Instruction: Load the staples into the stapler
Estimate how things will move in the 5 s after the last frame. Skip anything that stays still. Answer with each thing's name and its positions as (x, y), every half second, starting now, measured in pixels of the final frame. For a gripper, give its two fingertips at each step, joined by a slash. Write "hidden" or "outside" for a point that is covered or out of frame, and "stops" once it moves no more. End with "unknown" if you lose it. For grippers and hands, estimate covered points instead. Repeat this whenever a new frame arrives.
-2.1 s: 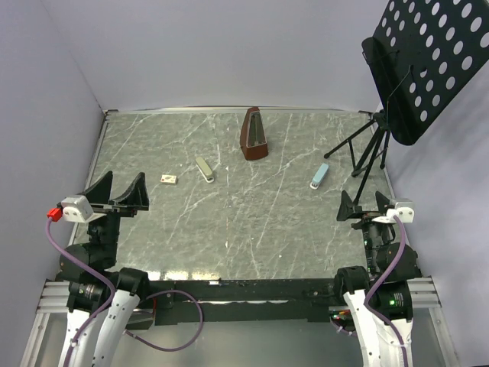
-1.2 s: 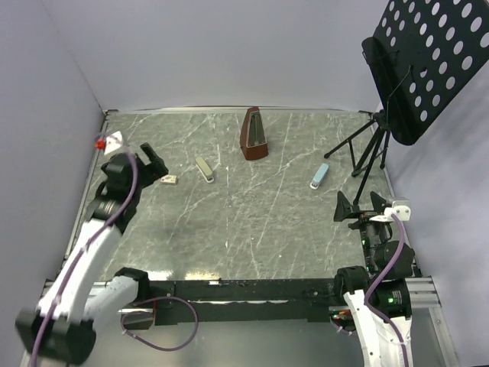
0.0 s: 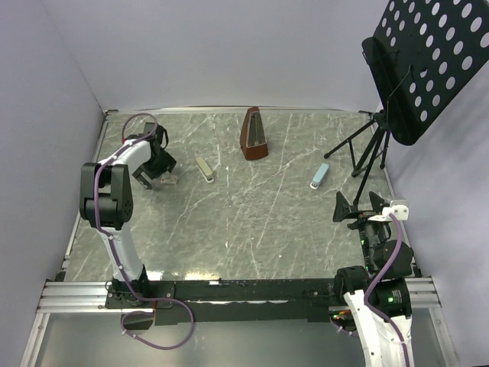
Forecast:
small white staple box: (169, 180) (169, 180) (169, 182) (179, 193) (205, 213) hidden hidden hidden hidden (238, 218) (238, 218)
robot's left gripper: (151, 188)/(169, 172) (157, 189)/(170, 175) (163, 188)/(172, 180) (172, 195)/(180, 190) (207, 218)/(217, 216) (236, 226)/(250, 231) (230, 222)/(249, 228) (220, 223)/(239, 226) (209, 225)/(228, 226) (221, 227)/(236, 221) (224, 226)/(235, 221)
robot's right gripper: (338, 191)/(368, 190) (338, 191)/(368, 190) (338, 191)/(368, 190) (338, 191)/(368, 190) (338, 191)/(368, 190) (333, 195)/(362, 192) (318, 199)/(343, 194) (303, 201)/(324, 197) (275, 208)/(292, 208) (251, 206)/(262, 206) (246, 209)/(251, 209)

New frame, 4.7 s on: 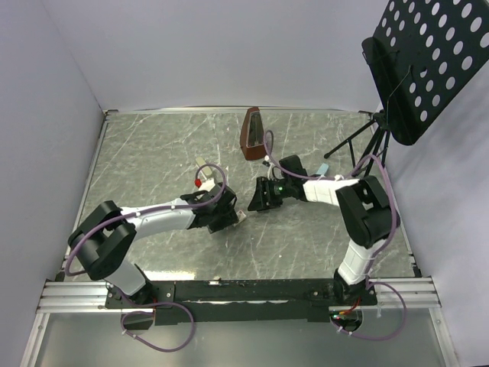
robot's left gripper: (223, 227)/(236, 221) (224, 225)/(235, 220) (225, 225)/(235, 220) (225, 225)/(235, 220) (225, 224)/(234, 220) (220, 224)/(234, 216) (219, 226)/(230, 218) (224, 221)/(232, 214) (232, 224)/(237, 220) stops
robot's right gripper: (248, 208)/(256, 208) (245, 210)/(249, 209) (243, 211)/(246, 211) (242, 211)/(243, 211) (244, 211)/(244, 211) (247, 211)/(247, 211) (248, 213)/(248, 213) (248, 212)/(248, 212) (247, 213)/(247, 213) (248, 212)/(248, 212) (252, 211)/(252, 211)

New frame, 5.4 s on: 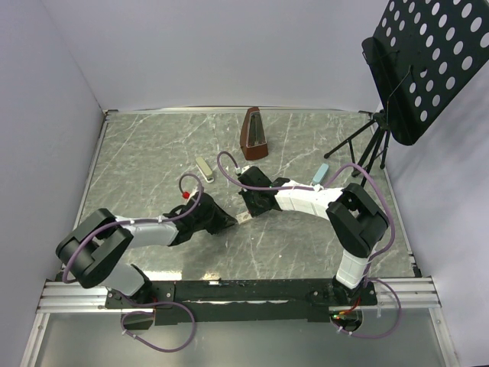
robot's left gripper: (233, 223)/(236, 220) (235, 221)/(238, 218) (237, 221)/(240, 218) (239, 219)/(240, 218) (240, 219)/(240, 219) (239, 219)/(239, 219) (237, 221)/(237, 221) (235, 223)/(239, 218) (213, 210)/(228, 197) (153, 170)/(180, 161) (132, 179)/(162, 173)
robot's right gripper: (254, 211)/(254, 211) (254, 211)/(254, 211) (253, 211)/(253, 211) (253, 211)/(253, 211) (254, 211)/(254, 211) (259, 210)/(259, 210) (265, 207)/(265, 207) (266, 207)/(269, 205) (257, 200)/(278, 191) (235, 188)/(256, 178) (204, 174)/(223, 166)

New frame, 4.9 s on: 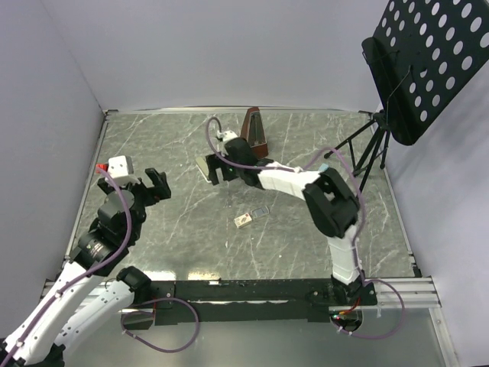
olive green stapler: (205, 170) (205, 170) (205, 170) (198, 166) (189, 159) stops
robot's left gripper: (133, 179)/(163, 173) (135, 176)/(166, 172) (138, 174)/(169, 175) (143, 174)/(174, 176) (155, 174)/(184, 183) (164, 174)/(192, 187) (174, 146)/(199, 152) (182, 143)/(200, 151) (187, 145)/(200, 152) (191, 146)/(199, 150) (194, 150)/(200, 153)
robot's right gripper: (209, 177)/(229, 168) (201, 170)/(209, 167) (206, 184)/(216, 178) (206, 183)/(216, 177) (209, 181)/(211, 180) (219, 185)/(223, 182) (245, 189)/(266, 178) (254, 185)/(276, 177) (254, 184)/(276, 176) (253, 186)/(275, 178) (250, 189)/(271, 180)

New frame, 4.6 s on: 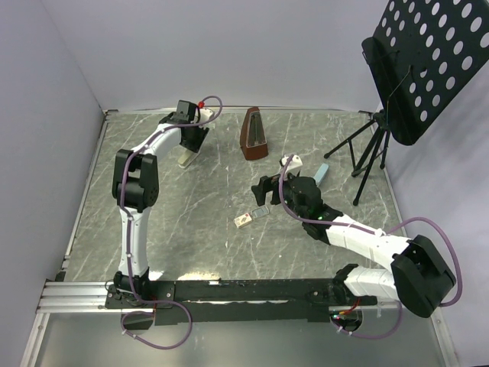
olive green stapler: (189, 157) (192, 158) (209, 166) (232, 178) (237, 181) (239, 182) (242, 185) (244, 190) (245, 193) (241, 197) (236, 204)
robot's left gripper: (192, 146)/(199, 150) (195, 152)/(200, 155) (221, 153)/(225, 159) (233, 175)/(237, 182) (236, 179)/(239, 186) (239, 181)/(242, 189) (232, 183)/(236, 191) (224, 190)/(228, 198) (221, 196)/(225, 202) (219, 189)/(224, 195) (225, 192)/(229, 199)
robot's right gripper: (253, 186)/(275, 178) (250, 189)/(270, 180) (247, 179)/(266, 173) (247, 183)/(259, 177) (244, 188)/(253, 183) (245, 187)/(249, 184) (255, 182)/(256, 182) (269, 180)/(269, 180) (270, 185)/(270, 186) (268, 186)/(269, 188) (263, 192)/(269, 184)

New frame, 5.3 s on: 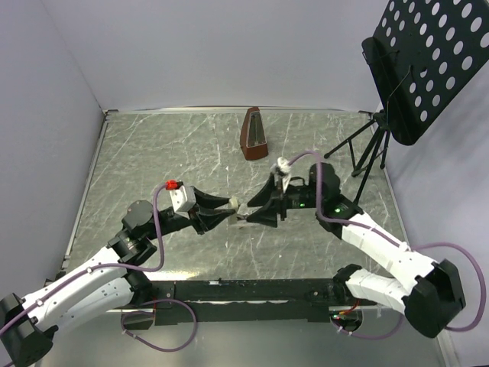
olive green stapler: (239, 213) (239, 217) (241, 222) (229, 218) (217, 214) stops
robot's left gripper: (231, 201)/(234, 209) (234, 206)/(236, 215) (232, 205)/(234, 213) (177, 166)/(202, 182) (115, 179)/(146, 173) (107, 186)/(138, 176) (110, 181)/(141, 172) (113, 180)/(143, 172) stops
robot's right gripper: (247, 218)/(247, 203) (239, 226)/(238, 214) (237, 223)/(237, 223) (232, 214)/(232, 214) (211, 209)/(211, 209) (212, 208)/(212, 208) (211, 208)/(214, 206) (211, 214)/(225, 206) (213, 222)/(227, 213) (210, 228)/(224, 219) (209, 229)/(222, 220)

